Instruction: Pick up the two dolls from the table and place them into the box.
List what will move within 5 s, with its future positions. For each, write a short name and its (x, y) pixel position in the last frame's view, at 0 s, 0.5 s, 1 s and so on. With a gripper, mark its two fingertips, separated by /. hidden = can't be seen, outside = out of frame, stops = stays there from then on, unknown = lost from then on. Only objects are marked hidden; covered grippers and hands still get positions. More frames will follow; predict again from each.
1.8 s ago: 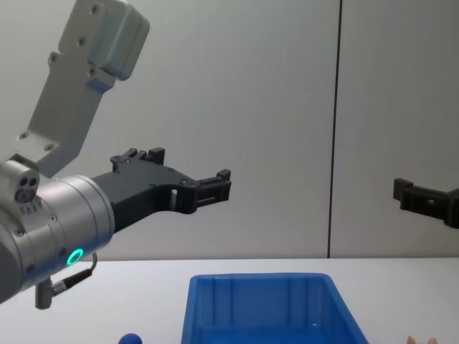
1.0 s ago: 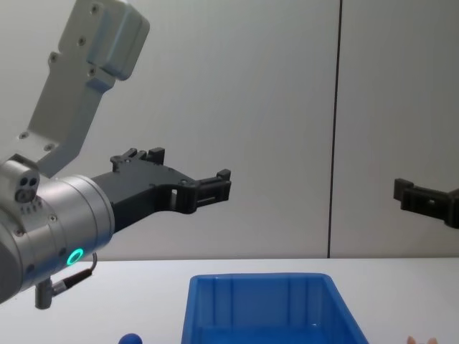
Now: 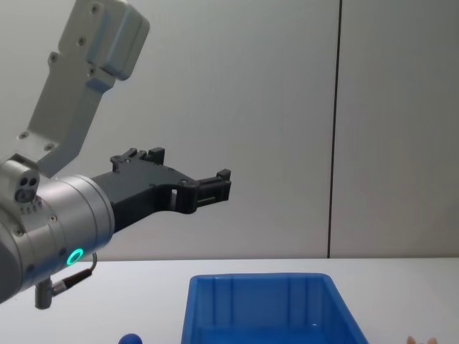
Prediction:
brown toy lion: hidden hidden hidden hidden hidden hidden (445, 216) (379, 209) (321, 250) (274, 326) (256, 334)
robot's right gripper: outside outside outside outside outside outside (456, 246)/outside (382, 210)/(396, 204) (323, 239)/(337, 233) (288, 264)/(316, 251) (298, 256)/(342, 239)

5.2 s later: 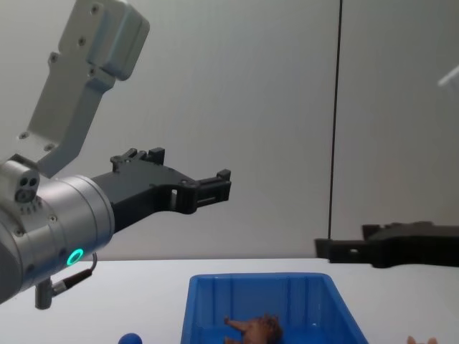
pink toy pig: (422, 343) (422, 343) (422, 343) (422, 343) (422, 343) (419, 339) (415, 335) (386, 310) (352, 279) (325, 254) hidden
robot's right gripper: (317, 255)/(362, 239) (377, 287)/(425, 271) (413, 330)/outside outside outside outside outside (399, 293)/(419, 286) (353, 235)/(371, 227) (310, 244)/(334, 234) (295, 250)/(339, 233)

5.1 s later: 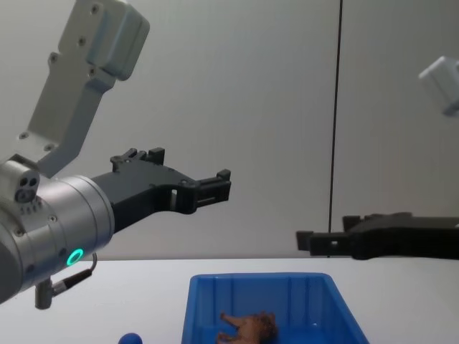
blue toy figure: (131, 343) (131, 343) (131, 343) (131, 343) (131, 343) (131, 343) hidden (131, 343) (128, 342) (131, 329) (151, 270)
robot's left gripper: (160, 156)/(221, 178) (160, 156)/(221, 178) (148, 162)/(209, 185) (113, 201)/(175, 223) (96, 256)/(159, 272) (107, 290)/(164, 307) (108, 313)/(161, 332) (108, 330)/outside (122, 340)/outside (129, 334)/(142, 340) (145, 256)/(154, 261)
robot's right gripper: (300, 247)/(345, 230) (354, 235)/(400, 221) (375, 232)/(422, 218) (381, 230)/(429, 217) stops

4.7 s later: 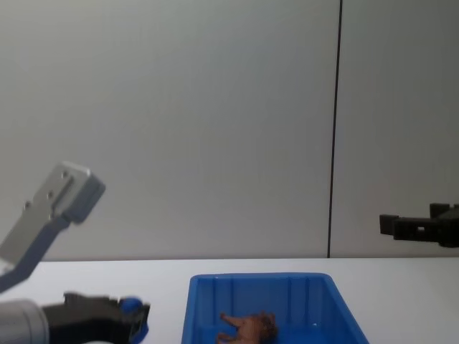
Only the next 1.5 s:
blue toy figure: (133, 320) (164, 236) hidden hidden
robot's left gripper: (132, 307)/(144, 312) (160, 224)/(170, 228) (216, 196)/(225, 200) (232, 206)/(263, 220)

